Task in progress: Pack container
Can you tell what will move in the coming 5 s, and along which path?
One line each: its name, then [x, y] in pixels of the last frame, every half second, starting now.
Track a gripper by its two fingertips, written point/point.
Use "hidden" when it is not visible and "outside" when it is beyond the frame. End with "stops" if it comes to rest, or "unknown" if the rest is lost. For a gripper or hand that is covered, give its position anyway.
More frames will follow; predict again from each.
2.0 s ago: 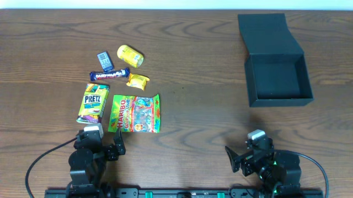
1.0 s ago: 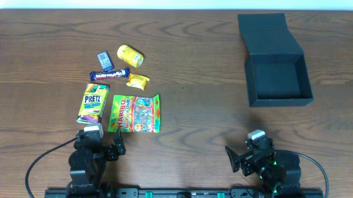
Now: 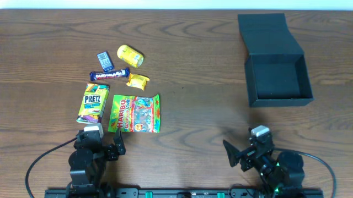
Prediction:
dark box with hinged lid: [275, 62] [275, 62] [275, 62] [275, 62] [275, 62] [271, 62] [242, 59] [216, 61] [202, 60] [197, 61] [197, 61]
right gripper: [223, 140]/[248, 134] [230, 123]/[250, 122] [241, 102]/[261, 102] [253, 77]/[267, 77] [244, 82]/[259, 83] [243, 85]/[249, 86] [212, 79]/[219, 79] [184, 81]/[191, 81] [167, 82]/[178, 83] [171, 77]/[188, 79] [203, 69]/[221, 70]

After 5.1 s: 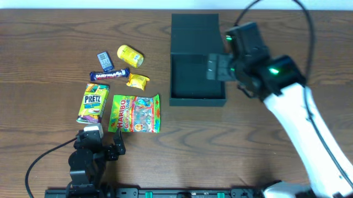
green Haribo candy bag: [135, 114] [135, 114] [135, 114] [135, 114] [135, 114] [135, 114] [135, 114] [135, 114] [139, 113] [138, 122] [146, 103]
left gripper: [119, 129]/[99, 130] [119, 129]/[99, 130] [119, 129]/[99, 130] [121, 116]/[97, 114] [123, 103]/[95, 99] [132, 88]/[108, 75] [126, 127]/[138, 100] [131, 130]/[137, 100] [133, 120]/[135, 108] [132, 125]/[135, 116] [144, 104]/[142, 98]
right gripper: [210, 67]/[227, 69] [252, 118]/[270, 118] [259, 131]/[277, 133] stops

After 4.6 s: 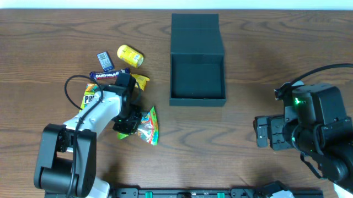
green Haribo candy bag: [138, 124] [149, 95] [168, 81] [185, 73] [193, 74] [190, 77] stops
left gripper: [132, 127]/[135, 119] [148, 96]/[145, 90] [166, 81]/[161, 78] [182, 72]/[175, 70] [191, 71]/[184, 69] [191, 74]/[183, 72] [188, 63]/[173, 61] [160, 46]/[140, 52] [137, 39]/[117, 52] [140, 46]/[123, 60] [139, 51]/[126, 63]

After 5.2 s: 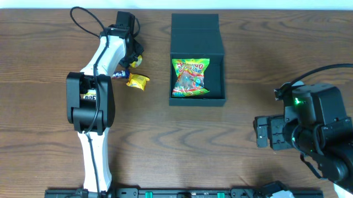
yellow candy bottle: [130, 57] [130, 41] [175, 53] [188, 66] [201, 79] [214, 92] [214, 92] [215, 92] [215, 92] [215, 92] hidden
left gripper: [137, 52]/[127, 63] [138, 36]/[128, 46] [185, 50]/[169, 49] [198, 64]/[181, 63] [210, 78]/[194, 76] [223, 92]/[206, 90] [223, 91]/[206, 89] [224, 90]/[206, 88] [224, 89]/[206, 87] [225, 92]/[205, 89] [224, 96]/[205, 93]

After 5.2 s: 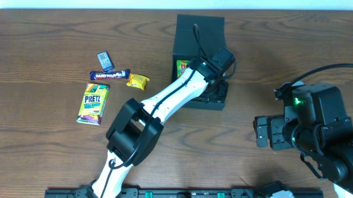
left gripper: [224, 97]/[205, 94] [199, 73]/[186, 71] [199, 81]/[190, 79] [195, 81]/[187, 80] [197, 62]/[189, 59] [175, 70]/[175, 61] [152, 79]/[161, 63] [135, 87]/[149, 65] [137, 90]/[147, 70] [137, 86]/[143, 76] [135, 81]/[143, 71]

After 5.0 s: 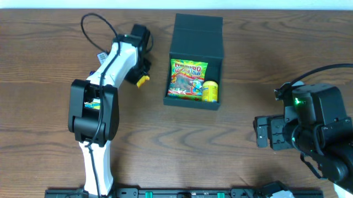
small yellow snack packet: [138, 77] [164, 55] [198, 59] [206, 69] [209, 74] stops
left gripper: [135, 81]/[143, 71] [169, 53]/[161, 50] [205, 60]/[194, 57] [213, 68]/[201, 66] [218, 69]/[203, 68] [212, 65]/[194, 62] [176, 58]/[159, 57] [130, 58]/[111, 61] [114, 73]/[91, 74] [107, 92]/[82, 91] [100, 96]/[76, 94]

